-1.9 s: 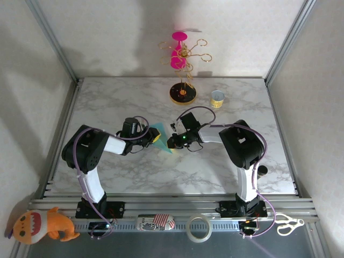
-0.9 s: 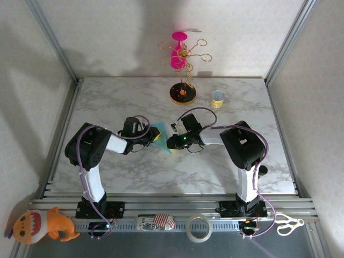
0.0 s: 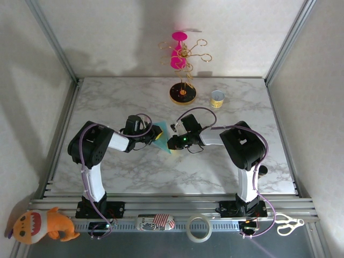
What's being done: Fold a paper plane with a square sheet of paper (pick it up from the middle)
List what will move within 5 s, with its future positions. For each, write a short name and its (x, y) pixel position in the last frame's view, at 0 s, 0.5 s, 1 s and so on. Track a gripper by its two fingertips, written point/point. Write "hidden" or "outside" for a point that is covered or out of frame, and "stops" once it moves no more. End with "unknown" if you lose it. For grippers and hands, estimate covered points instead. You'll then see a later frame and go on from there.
robot's left gripper: (162, 133)/(163, 132) (160, 134)/(160, 133) (161, 133)/(162, 132) (161, 134)/(162, 133) (161, 134)/(162, 133) (162, 134)/(163, 133) (162, 134)/(163, 132) (162, 134)/(164, 131) (162, 134)/(164, 131) (155, 139)/(157, 136) (158, 138)/(160, 136)
robot's right gripper: (168, 148)/(168, 148) (168, 148)/(168, 148) (168, 147)/(168, 147) (167, 148)/(169, 148) (169, 143)/(173, 143) (165, 140)/(166, 140) (166, 144)/(167, 144) stops

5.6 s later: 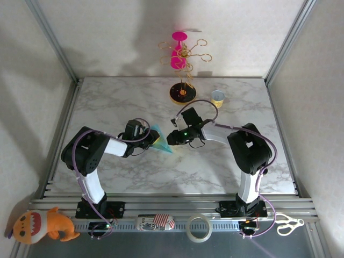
robot's right gripper: (168, 143)/(171, 143) (169, 149)/(171, 149) (170, 151)/(171, 151) (169, 144)/(171, 144) (162, 147)/(163, 147) (163, 149)/(164, 149) (165, 151)/(165, 151) (167, 147)/(169, 148) (168, 148)/(170, 148) (168, 150)/(170, 150) (169, 152)/(169, 152)

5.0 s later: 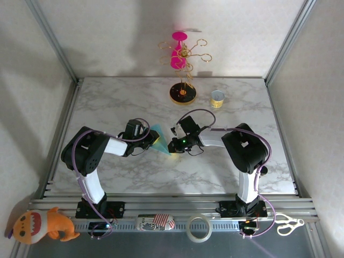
robot's left gripper: (158, 138)/(159, 137) (159, 138)/(160, 136) (159, 138)/(160, 136) (159, 138)/(160, 136) (159, 138)/(160, 136) (159, 138)/(160, 136) (159, 138)/(160, 136) (159, 137)/(160, 136) (158, 136)/(160, 135) (163, 143)/(164, 143) (159, 139)/(160, 138)
robot's right gripper: (169, 152)/(169, 152) (167, 144)/(169, 144) (166, 148)/(167, 148) (166, 150)/(168, 150) (166, 153)/(167, 153) (169, 156)/(170, 156) (168, 147)/(169, 147) (166, 150)/(167, 150) (167, 151)/(168, 151) stops

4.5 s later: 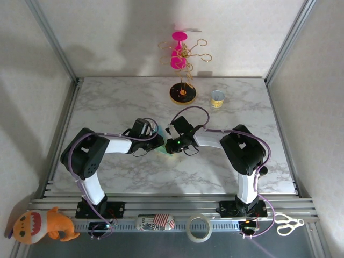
light blue folded paper: (156, 139) (156, 139) (156, 139) (156, 139) (157, 138) (157, 138) (157, 138) (153, 126) (151, 119) stops
robot's left gripper: (163, 143)/(164, 143) (159, 139)/(160, 138) (150, 130)/(152, 129) (134, 121)/(136, 120) (138, 123)/(143, 119) (148, 136)/(152, 130) (148, 136)/(151, 130) (148, 127)/(151, 120) (153, 121)/(156, 118) (155, 119)/(156, 117) (155, 118)/(156, 118)
robot's right gripper: (168, 151)/(168, 151) (168, 152)/(169, 152) (168, 152)/(169, 152) (168, 151)/(169, 151) (163, 131)/(168, 131) (163, 135)/(167, 135) (161, 137)/(161, 137) (159, 118)/(159, 118) (156, 117)/(156, 117) stops

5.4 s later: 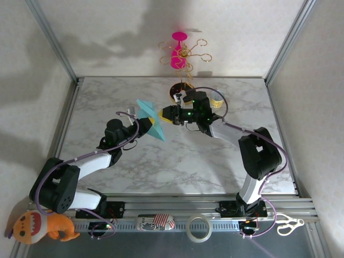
light blue folded paper: (150, 120) (136, 117) (135, 119) (141, 124) (148, 130) stops
robot's left gripper: (153, 120)/(153, 120) (143, 112)/(143, 112) (133, 123)/(133, 123) (140, 127)/(142, 128) (148, 131)/(151, 132) (161, 132)/(168, 132) (168, 132)/(174, 131) (147, 135)/(152, 133) (145, 135)/(149, 133) (143, 136)/(147, 134) (146, 134)/(150, 133)
robot's right gripper: (159, 115)/(161, 117) (185, 106)/(194, 109) (198, 108)/(207, 111) (202, 110)/(211, 114) (201, 111)/(210, 115) (204, 111)/(213, 116) (204, 112)/(212, 116) (200, 113)/(208, 118) (198, 115)/(206, 119) (195, 117)/(203, 122) (191, 120)/(198, 125)

